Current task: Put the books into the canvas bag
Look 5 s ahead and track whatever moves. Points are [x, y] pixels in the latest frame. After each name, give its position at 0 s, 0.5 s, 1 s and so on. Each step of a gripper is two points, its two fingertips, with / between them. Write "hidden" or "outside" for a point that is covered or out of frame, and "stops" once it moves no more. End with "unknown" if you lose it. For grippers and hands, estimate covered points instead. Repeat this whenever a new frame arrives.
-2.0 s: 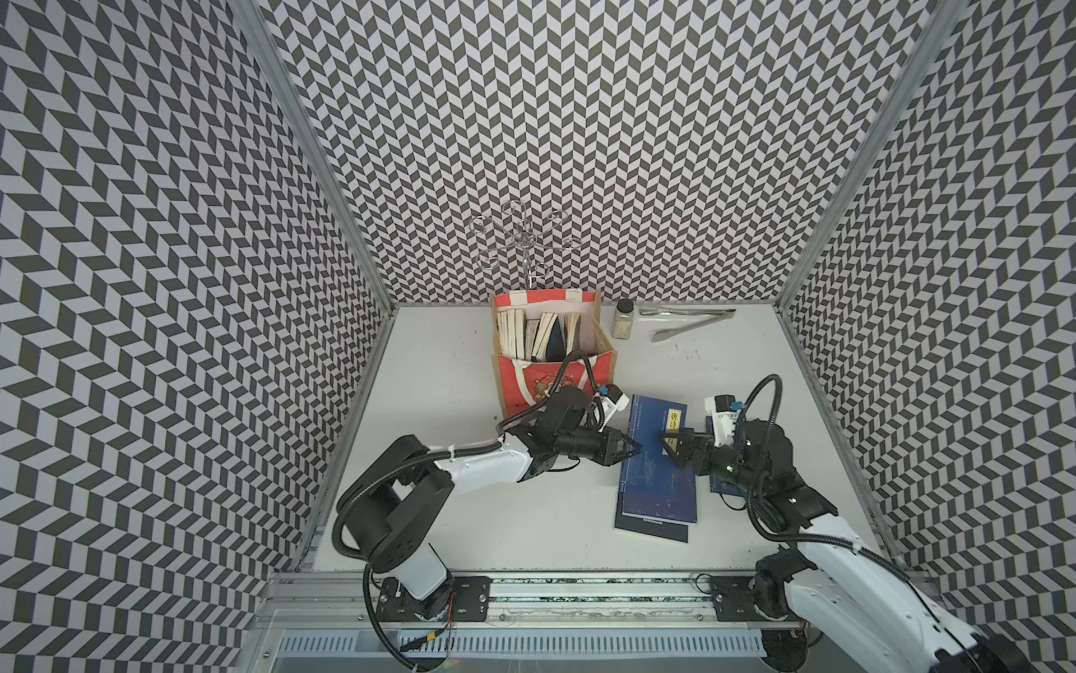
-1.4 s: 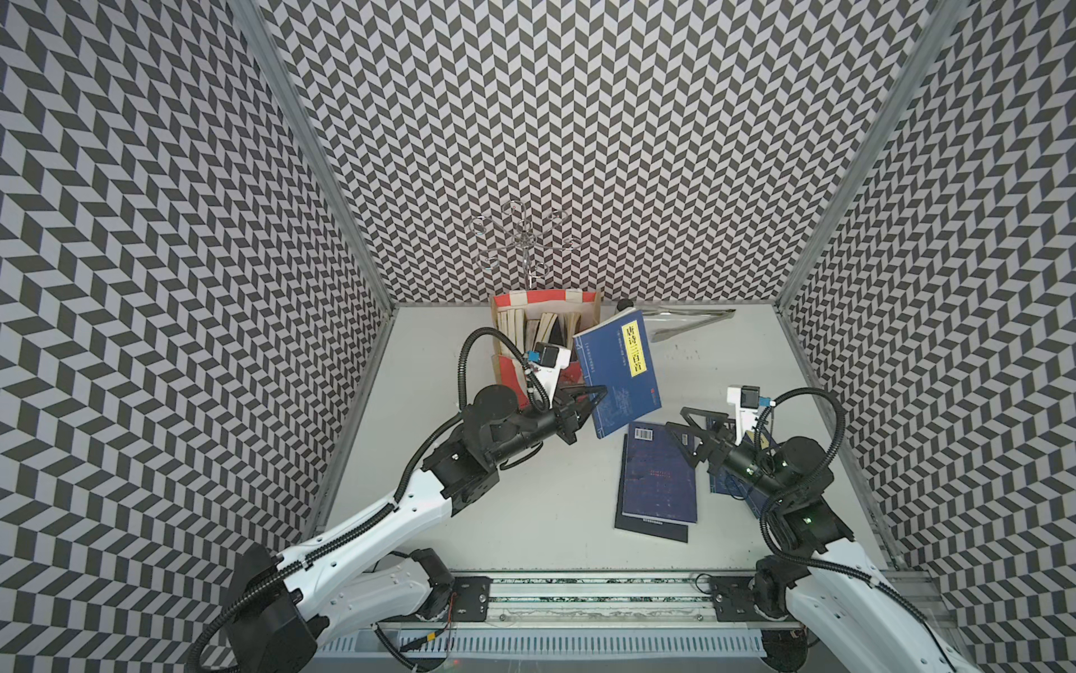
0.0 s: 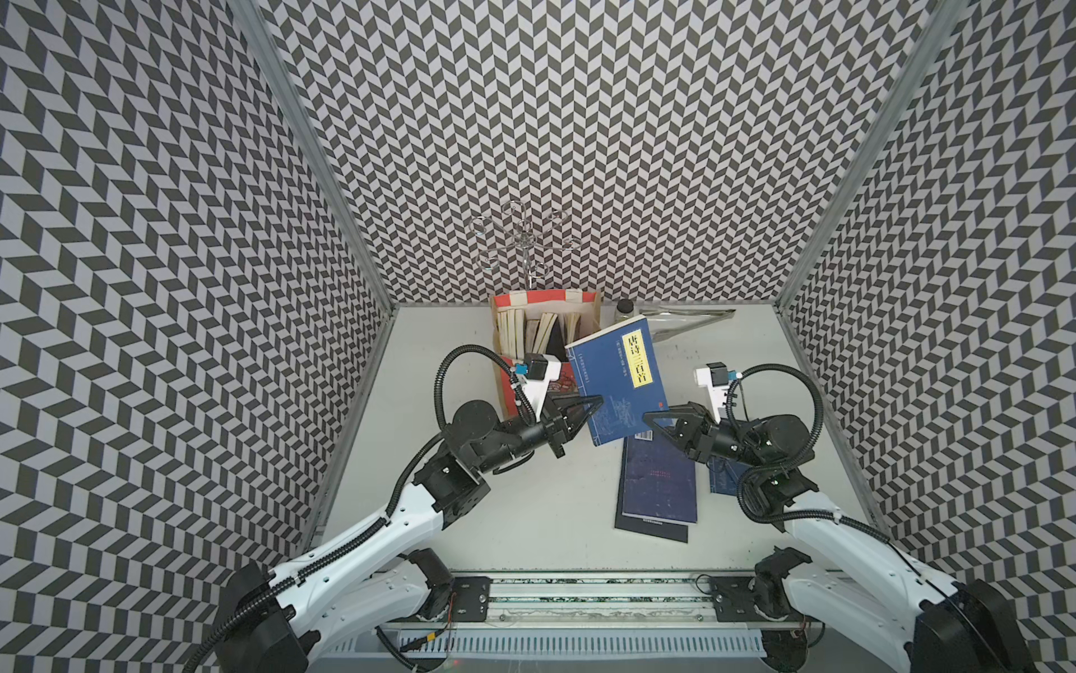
blue book with yellow label: [617, 380] [600, 407] [594, 417] [586, 425] [577, 387] [563, 323] [563, 315] [563, 312] [563, 321] [560, 328] [563, 336]
robot's left gripper: [598, 394]/[599, 396] [557, 359]/[584, 387] [554, 389]/[571, 419] [563, 399]/[567, 405] [557, 366]/[559, 367] [523, 280]/[526, 281] [533, 287]/[535, 287] [542, 297]/[545, 297] [540, 306]/[542, 305] [550, 306]/[552, 306] [566, 321]/[568, 321]
robot's right gripper: [643, 416]/[643, 414] [638, 433]/[636, 430] [634, 441]/[632, 437] [624, 447]/[623, 444] [621, 427]/[629, 396] [632, 395]/[662, 379] stops

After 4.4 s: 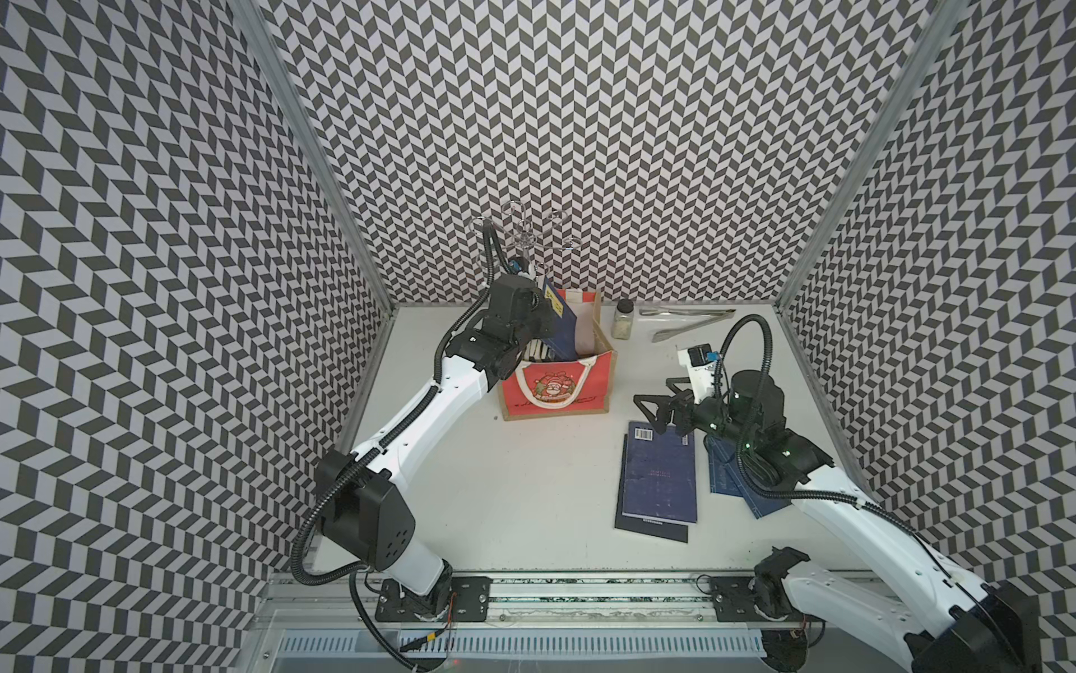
robot's left gripper: [543, 306]/[545, 306] [570, 320]/[572, 320] [552, 323]/[554, 323] [540, 323]/[562, 321] [531, 310]/[570, 310] [586, 433]/[614, 454] [604, 456]/[630, 466] [624, 463]/[648, 471] [626, 467]/[650, 474] [629, 465]/[653, 472] [635, 468]/[658, 475]
robot's right gripper: [635, 397]/[666, 382] [635, 397]/[666, 382] [635, 398]/[666, 382] [649, 396]/[682, 391] [669, 423]/[704, 431] [664, 448]/[698, 458] [659, 456]/[689, 464] [660, 460]/[687, 467] [668, 465]/[687, 471] [672, 463]/[689, 467] [674, 460]/[679, 461]

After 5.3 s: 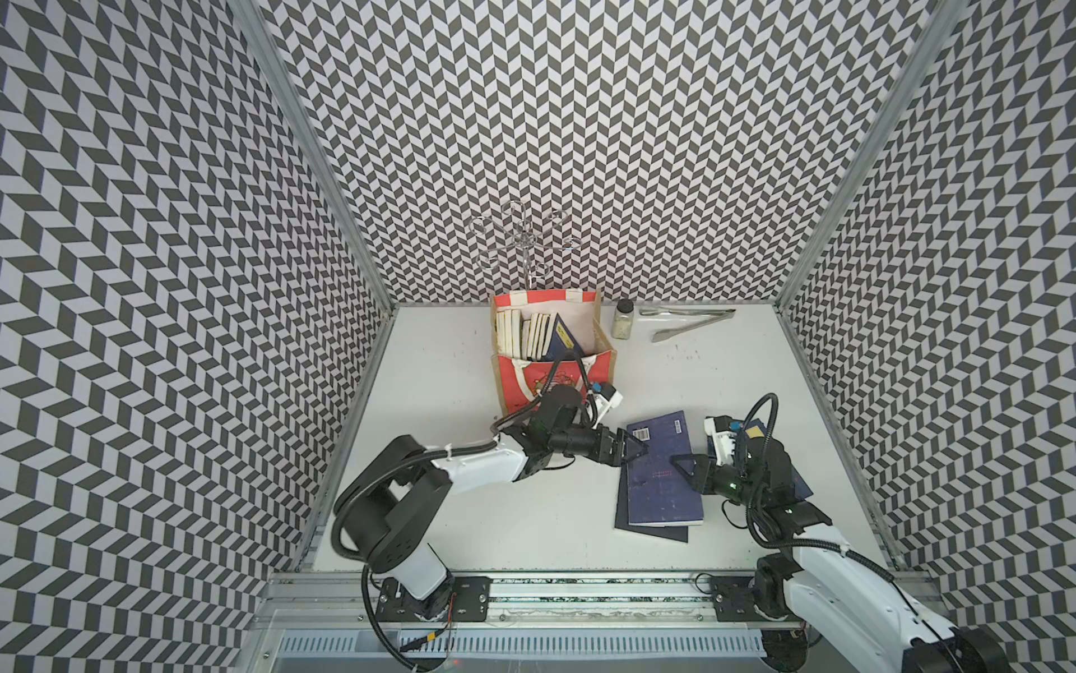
indigo book with barcode: [662, 468] [644, 462] [624, 468] [619, 458] [612, 452] [579, 380] [551, 313] [543, 291] [554, 310] [563, 321] [567, 330]
robot's left gripper: [624, 442]/[648, 450] [569, 370]/[601, 392] [565, 383]/[592, 414] [567, 390]/[591, 426] [588, 417]/[591, 421] [542, 360]/[545, 362] [512, 281]/[515, 281] [504, 284]/[507, 284] [525, 300]/[528, 299] [542, 309]/[545, 308] [559, 319]/[563, 319]
robot's right gripper: [670, 459]/[674, 459] [659, 447]/[660, 444] [630, 451]/[628, 445] [621, 443]/[620, 436] [621, 438]/[619, 432] [630, 399]/[650, 371] [642, 399]/[673, 384] stops

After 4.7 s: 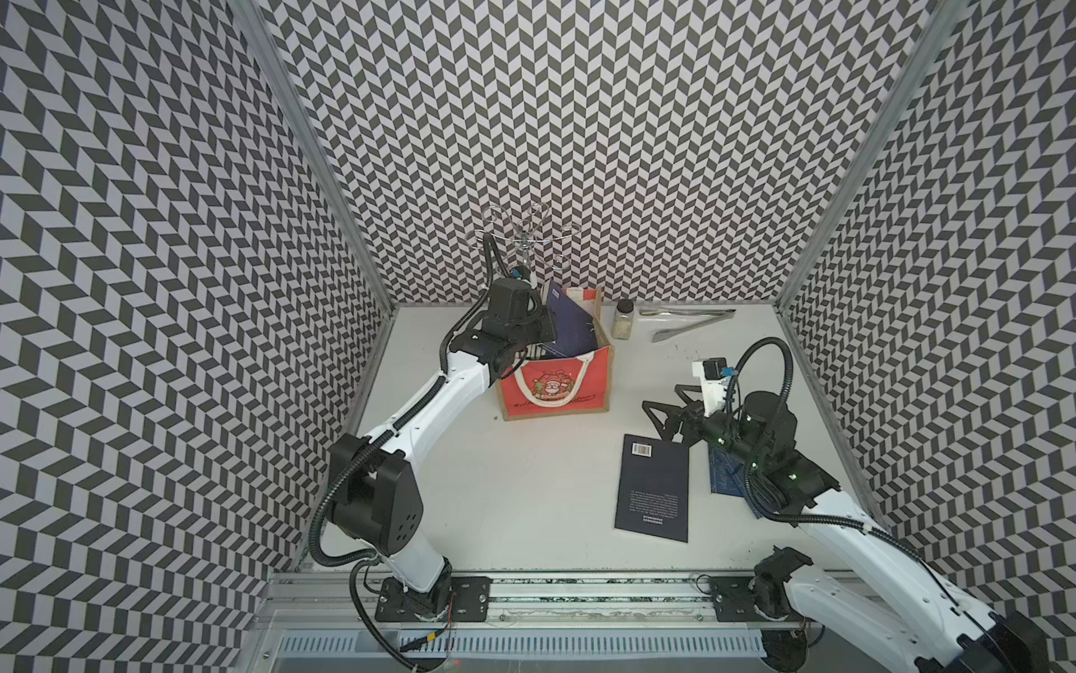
black book with barcode: [652, 486] [652, 486] [652, 486] [652, 486] [651, 487] [650, 488] [642, 487] [626, 486] [617, 490] stops
robot's left gripper: [550, 315]/[553, 315] [562, 321]/[566, 320] [559, 325]/[576, 324] [543, 307]/[581, 306] [579, 408]/[611, 427] [591, 467]/[620, 483] [596, 474]/[626, 482] [596, 463]/[624, 466] stops
robot's right gripper: [644, 403]/[675, 388] [644, 406]/[675, 391] [643, 407]/[674, 392] [649, 416]/[683, 413] [658, 447]/[693, 457] [656, 466]/[689, 478] [642, 471]/[674, 479] [632, 475]/[659, 476] [639, 495]/[653, 495] [640, 488]/[650, 488] [644, 485]/[646, 485]

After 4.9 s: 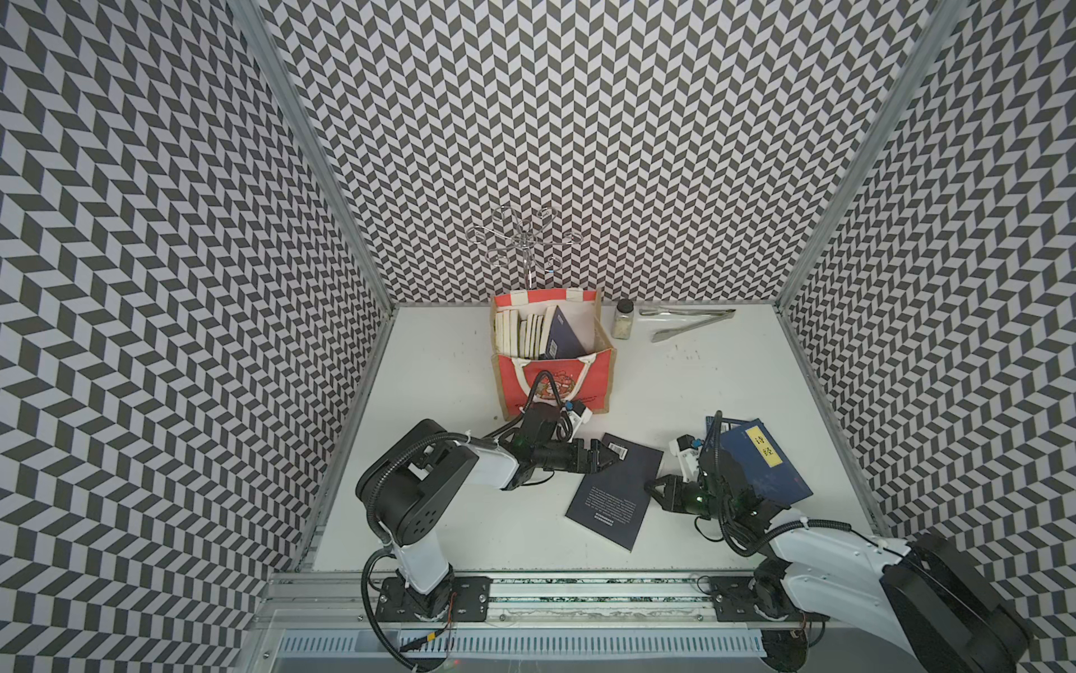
robot's left gripper: [595, 459]/[619, 460] [572, 468]/[599, 469] [571, 460]/[595, 465] [576, 462]/[590, 465] [577, 459]/[584, 461] [585, 461]/[586, 462] [581, 458]/[582, 459] [580, 457]/[581, 459] [582, 459]/[582, 461] [579, 446]/[584, 455] [577, 417]/[599, 439]
robot's right gripper: [644, 487]/[647, 487] [638, 477]/[640, 476] [632, 482]/[632, 480] [630, 488]/[631, 486] [629, 480]/[630, 478] [632, 472]/[632, 470] [634, 473]/[644, 450] [632, 489]/[631, 459] [629, 497]/[618, 467] [624, 485]/[622, 480] [619, 487]/[617, 481]

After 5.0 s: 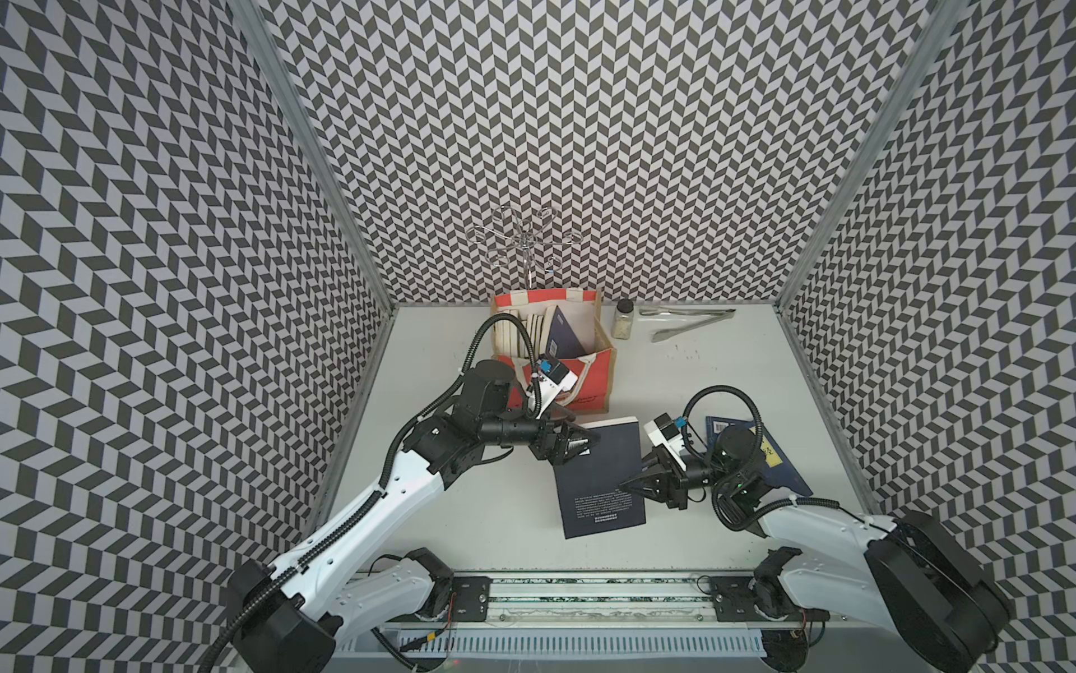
black book with barcode: [599, 478] [597, 480] [592, 471] [561, 355] [544, 304] [547, 305] [559, 316] [569, 326] [573, 331] [571, 337] [570, 342]
robot's left gripper: [577, 417]/[599, 439] [579, 443]/[588, 455] [579, 439]/[582, 442] [549, 337]/[553, 339] [505, 277]/[509, 277] [521, 302]/[525, 301] [537, 311]/[540, 310] [556, 322]/[560, 321] [558, 319]/[565, 318] [548, 308]/[568, 304] [569, 352]/[597, 362]
robot's right gripper: [619, 487]/[617, 481] [614, 486]/[613, 481] [613, 484]/[609, 465] [624, 431]/[645, 410] [633, 424]/[660, 410] [638, 423]/[666, 411] [639, 426]/[667, 414] [645, 421]/[674, 412] [679, 403]/[710, 411] [721, 400]/[755, 421] [784, 420]/[816, 457]

